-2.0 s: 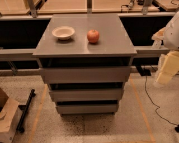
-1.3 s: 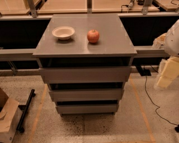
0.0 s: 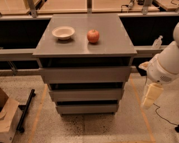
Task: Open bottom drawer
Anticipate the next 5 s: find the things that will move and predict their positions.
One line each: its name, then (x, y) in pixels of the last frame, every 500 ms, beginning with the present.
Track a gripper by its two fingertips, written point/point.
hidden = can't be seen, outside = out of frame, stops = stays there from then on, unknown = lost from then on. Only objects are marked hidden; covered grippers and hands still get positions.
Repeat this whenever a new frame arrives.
robot gripper: (144, 107)/(140, 66) (133, 118)/(129, 81) (127, 121)/(125, 86) (122, 124)/(121, 90) (113, 126)/(114, 96) (109, 125)/(112, 98) (109, 126)/(112, 100) (109, 124)/(111, 99) (110, 121)/(112, 98) (112, 119)/(113, 98) (112, 121)/(112, 100)

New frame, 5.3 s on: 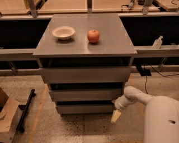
robot gripper: (112, 122)/(112, 101) (112, 123)/(112, 102) (111, 124)/(112, 104) (110, 122)/(112, 102) (110, 120)/(111, 101) (109, 119)/(111, 101) (109, 119)/(111, 101) (109, 119)/(111, 101) (109, 119)/(111, 101) (109, 119)/(111, 101) (108, 117)/(110, 102)

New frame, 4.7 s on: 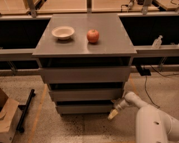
gray bottom drawer: (87, 108) (87, 108) (87, 108) (87, 108) (87, 109) (87, 110) (87, 112) (87, 112) (87, 112) (87, 113) (88, 115)
robot gripper: (109, 119)/(111, 101) (108, 117)/(110, 101) (107, 119)/(110, 101) (105, 119)/(109, 102) (105, 118)/(109, 102) (105, 114)/(108, 104) (105, 115)/(106, 109) (105, 116)/(106, 111) (105, 116)/(105, 111) (105, 119)/(107, 110) (107, 127)/(110, 112)

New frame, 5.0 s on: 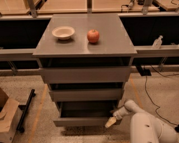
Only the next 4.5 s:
gray bottom drawer: (88, 115) (88, 115) (88, 115) (88, 115) (88, 116) (88, 118) (88, 119) (88, 119) (88, 120) (88, 121)
robot gripper: (107, 127)/(110, 112) (106, 126)/(110, 111) (105, 127)/(110, 112) (105, 128)/(110, 114) (105, 132)/(110, 118) (106, 133)/(110, 119) (109, 135)/(112, 123) (109, 136)/(112, 123) (109, 138)/(113, 124) (109, 139)/(113, 126)

